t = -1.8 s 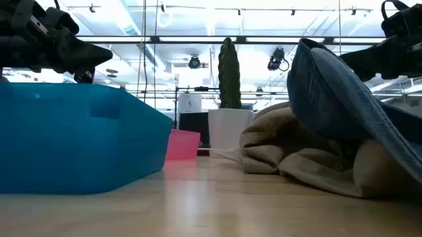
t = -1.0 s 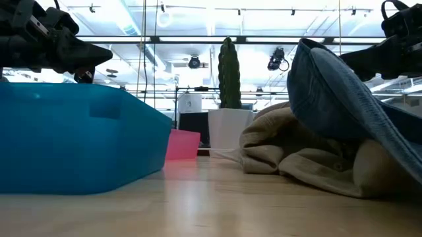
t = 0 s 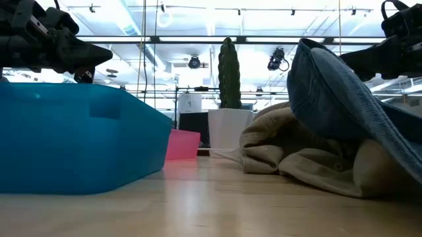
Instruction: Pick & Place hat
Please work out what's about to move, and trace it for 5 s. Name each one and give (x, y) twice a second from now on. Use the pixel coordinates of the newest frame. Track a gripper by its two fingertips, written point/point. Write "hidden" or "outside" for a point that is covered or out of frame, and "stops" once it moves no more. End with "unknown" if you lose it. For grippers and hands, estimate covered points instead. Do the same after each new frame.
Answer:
robot's left gripper: (111, 56)/(110, 55) (111, 56)/(110, 55) (111, 56)/(110, 55) (111, 56)/(110, 55) (112, 57)/(111, 56) (114, 59)/(113, 57) (117, 33)/(116, 31) (109, 12)/(109, 10) (109, 10)/(109, 10) outside outside
robot's right gripper: (340, 59)/(338, 60) (340, 59)/(338, 60) (340, 59)/(338, 60) (340, 59)/(338, 60) (340, 59)/(338, 60) (340, 60)/(338, 60) (351, 5)/(348, 8) (347, 6)/(345, 10) (342, 21)/(342, 21) outside outside

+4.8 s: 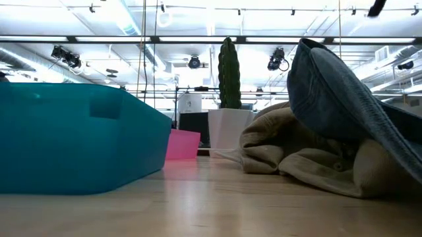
tan baseball cap: (289, 138) (289, 138) (289, 138) (289, 138) (289, 138) (289, 138) (289, 138) (279, 115) (262, 76) (245, 37) hidden
robot's right gripper: outside outside outside (303, 11)/(305, 30) (322, 55)/(323, 79) (312, 71)/(312, 94) (312, 85)/(308, 103) (299, 106)/(300, 119) (293, 92)/(293, 93) (272, 26)/(272, 26) outside

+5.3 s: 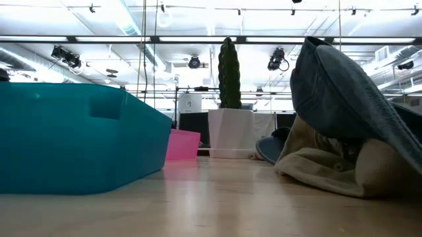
tan baseball cap: hidden hidden hidden hidden hidden hidden hidden (194, 11) (154, 36) (155, 25) (135, 20)

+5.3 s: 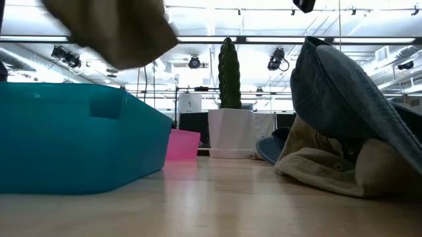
tan baseball cap: (112, 21) (94, 34) (77, 48) (63, 61) (56, 74) (57, 81) (57, 86) (48, 99) (51, 107) (65, 111) (78, 114)
blue plastic bin: (78, 137) (78, 137) (78, 137) (79, 137) (82, 138) (87, 139) (89, 139) (88, 139) (91, 139) (96, 139) (103, 140)
robot's left gripper: outside outside (92, 3)/(93, 3) (70, 22)/(70, 22) (54, 37)/(55, 37) (78, 40)/(79, 40) (79, 39)/(80, 39) (54, 66)/(55, 66) (61, 76)/(63, 76) (86, 82)/(88, 82) (94, 84)/(96, 84)
robot's right gripper: outside outside outside/(277, 12) outside/(277, 13) outside/(276, 13) outside/(276, 13) outside/(276, 13) (280, 8)/(277, 27) (273, 1)/(271, 21) stops

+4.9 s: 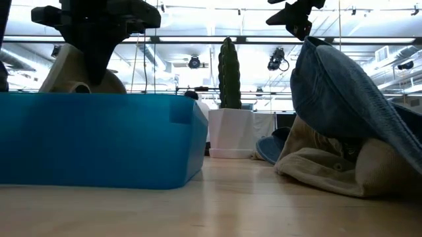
tan baseball cap: (76, 113) (88, 116) (100, 118) (47, 103) (37, 99) (44, 101) (50, 104) hidden hidden hidden hidden
blue plastic bin: (100, 140) (112, 140) (124, 140) (100, 139) (89, 138) stops
robot's left gripper: (94, 84)/(97, 84) (103, 82)/(111, 82) (127, 80)/(130, 79) (59, 67)/(61, 67) (57, 59)/(59, 60) (48, 57)/(67, 57) (118, 30)/(148, 8) outside (181, 13)/outside (185, 16)/outside (186, 17)/(199, 1)
robot's right gripper: (273, 1)/(271, 21) (274, 2)/(271, 21) (274, 2)/(271, 21) (274, 2)/(271, 21) (272, 4)/(271, 22) (272, 4)/(271, 22) (278, 6)/(275, 25) (326, 32)/(326, 49) (324, 54)/(332, 64) (337, 72)/(352, 79) (340, 112)/(361, 120)

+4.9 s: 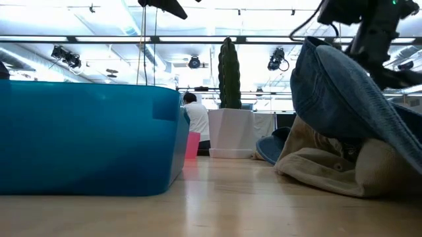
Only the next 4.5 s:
blue denim cap: (293, 145) (291, 144) (293, 143) (293, 143) (293, 143) (294, 143) (295, 143) (285, 135) (279, 81) (285, 21)
robot's left gripper: (186, 17)/(199, 1) (186, 17)/outside (190, 14)/outside (189, 14)/outside (189, 18)/(205, 2) (189, 18)/(205, 2) (193, 15)/outside (193, 15)/outside (193, 15)/outside outside
robot's right gripper: (338, 105)/(357, 112) (319, 126)/(346, 142) (317, 119)/(344, 138) (355, 118)/(382, 133) (340, 133)/(365, 148) (331, 134)/(351, 150) (335, 142)/(348, 152) (324, 130)/(324, 131) (304, 76)/(304, 76) (312, 21)/(312, 21)

